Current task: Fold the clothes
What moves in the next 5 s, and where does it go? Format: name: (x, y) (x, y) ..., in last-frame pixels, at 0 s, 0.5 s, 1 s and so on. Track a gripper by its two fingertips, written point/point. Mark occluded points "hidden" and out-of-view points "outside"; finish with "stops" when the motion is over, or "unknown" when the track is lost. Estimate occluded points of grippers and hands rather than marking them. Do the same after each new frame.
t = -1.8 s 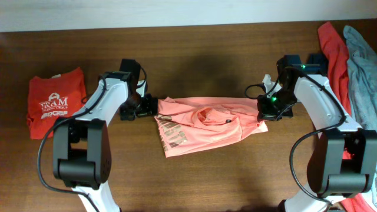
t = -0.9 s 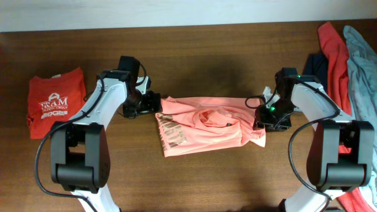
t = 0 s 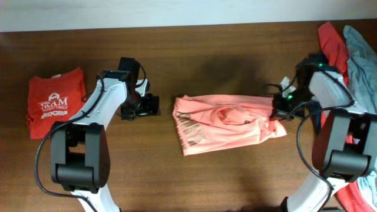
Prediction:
pink T-shirt: (226, 122) (213, 121) (205, 125) (198, 130) (190, 134) (188, 135) (187, 134) (185, 134) (178, 136) (170, 139) (166, 142)
robot's left gripper: (137, 116)/(159, 112) (133, 117)/(155, 115) (128, 117)/(153, 115) (128, 117)/(152, 115) (128, 116)/(153, 114) (128, 116)/(153, 114) (128, 116)/(153, 114) (124, 114)/(148, 111) (124, 114)/(148, 111) (121, 114)/(146, 112) (109, 115)/(135, 112)
robot's right gripper: (270, 119)/(271, 119) (227, 109)/(227, 109) (190, 124)/(190, 123) (182, 133)/(183, 133) (176, 143)/(178, 141) (167, 157)/(174, 151) (189, 131)/(199, 124) (198, 124)/(206, 120) (189, 127)/(196, 123) (164, 134)/(172, 128) (162, 141)/(170, 135)

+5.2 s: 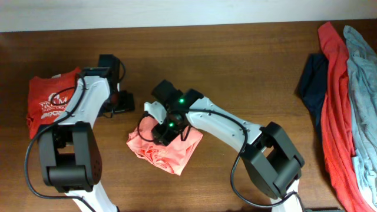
robot's left gripper: (102, 114)/(128, 110) (98, 116)/(123, 110) (99, 116)/(124, 110) (105, 104)/(130, 98) (138, 125)/(149, 125) (138, 144)/(148, 144) (136, 146)/(146, 145) (136, 145)/(147, 145) (136, 145)/(147, 145) (140, 144)/(141, 144) (134, 144)/(141, 144)
robot's right gripper: (155, 144)/(163, 136) (133, 159)/(141, 148) (147, 167)/(155, 156) (172, 139)/(182, 131) (178, 136)/(178, 136) (188, 149)/(188, 149) (203, 147)/(203, 147) (184, 120)/(184, 119) (178, 137)/(179, 137) (190, 137)/(191, 137) (195, 135)/(196, 135)

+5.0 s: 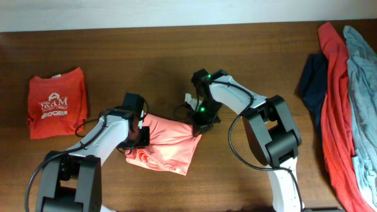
pink T-shirt: (164, 144) (160, 144) (160, 144) (161, 144) (138, 132) (114, 119) (91, 109) (70, 103) (60, 104) stops
robot's left gripper: (134, 144)/(141, 144) (115, 117)/(139, 115) (123, 119)/(144, 118) (143, 120)/(154, 120) (147, 123)/(147, 123) (102, 97)/(102, 97) (74, 88)/(74, 88) (42, 84)/(42, 84) (23, 94)/(24, 94) (2, 107)/(31, 90) (68, 77)/(96, 71)
robot's right gripper: (195, 135)/(196, 135) (203, 109)/(203, 109) (210, 105)/(210, 105) (210, 105)/(211, 105) (212, 106)/(213, 106) (221, 107)/(222, 106) (239, 100)/(240, 100) (240, 100)/(241, 100) (240, 100)/(241, 100) (238, 100)/(241, 99) (216, 92)/(241, 84)

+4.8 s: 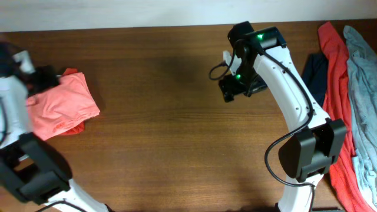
robot's left gripper: (28, 94)/(56, 81) (102, 70)/(130, 70) (96, 80)/(127, 81) (88, 116)/(123, 118) (85, 130)/(121, 132) stops
robot's right gripper: (226, 101)/(247, 93) (212, 80)/(238, 71) (230, 74)/(260, 68) (251, 85)/(286, 78) (260, 141)/(293, 135) (261, 151)/(293, 145) (271, 151)/(306, 146) (265, 143)/(298, 139) (264, 127)/(294, 124) (262, 129)/(292, 127) (262, 129)/(292, 127)

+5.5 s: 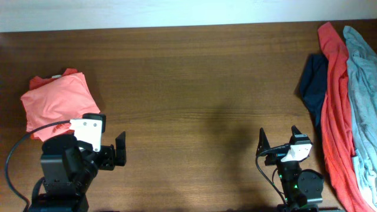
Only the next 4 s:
robot's left gripper: (85, 130)/(121, 132) (85, 143)/(121, 144) (94, 135)/(127, 137) (97, 134)/(130, 135) stops

